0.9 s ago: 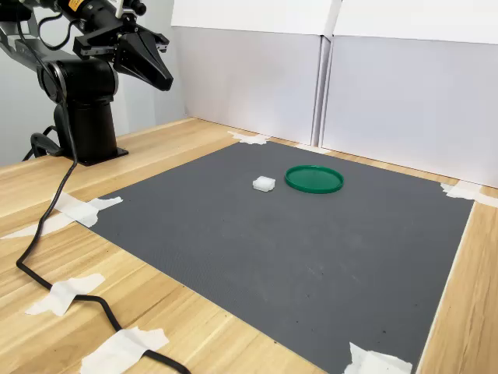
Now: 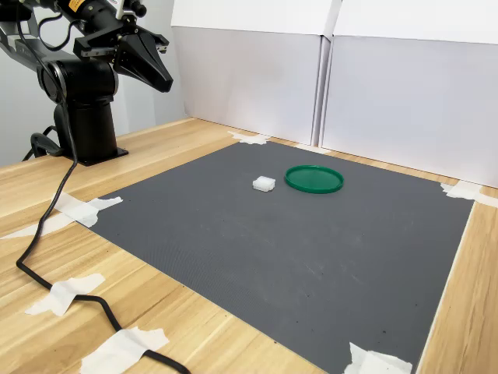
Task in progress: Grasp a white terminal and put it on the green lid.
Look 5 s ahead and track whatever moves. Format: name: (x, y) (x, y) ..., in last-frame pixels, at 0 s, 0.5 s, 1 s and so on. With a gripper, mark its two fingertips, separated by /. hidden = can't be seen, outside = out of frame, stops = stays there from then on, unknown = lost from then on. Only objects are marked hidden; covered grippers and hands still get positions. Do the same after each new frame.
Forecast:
gripper: (168, 89)/(168, 89) (172, 84)/(172, 84) (180, 89)/(180, 89) (191, 84)/(192, 90) (201, 85)/(203, 99) (230, 82)/(231, 100) (247, 101)/(261, 113) (248, 144)/(261, 160) (253, 161)/(266, 180) (252, 173)/(265, 193) (254, 179)/(264, 196)

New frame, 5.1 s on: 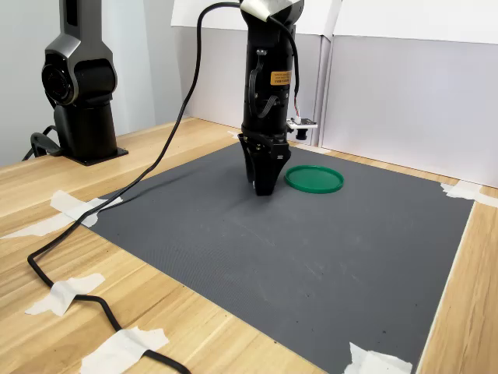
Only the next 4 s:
white terminal: (264, 184) (261, 164) (295, 133) (304, 155) (309, 165) (310, 172) stops
gripper: (254, 180)/(263, 194) (253, 165)/(261, 175) (284, 131)/(296, 138) (294, 156)/(308, 165) (298, 164)/(313, 173) (291, 152)/(312, 164) (296, 84)/(297, 84) (234, 4)/(234, 4) (173, 75)/(173, 75)

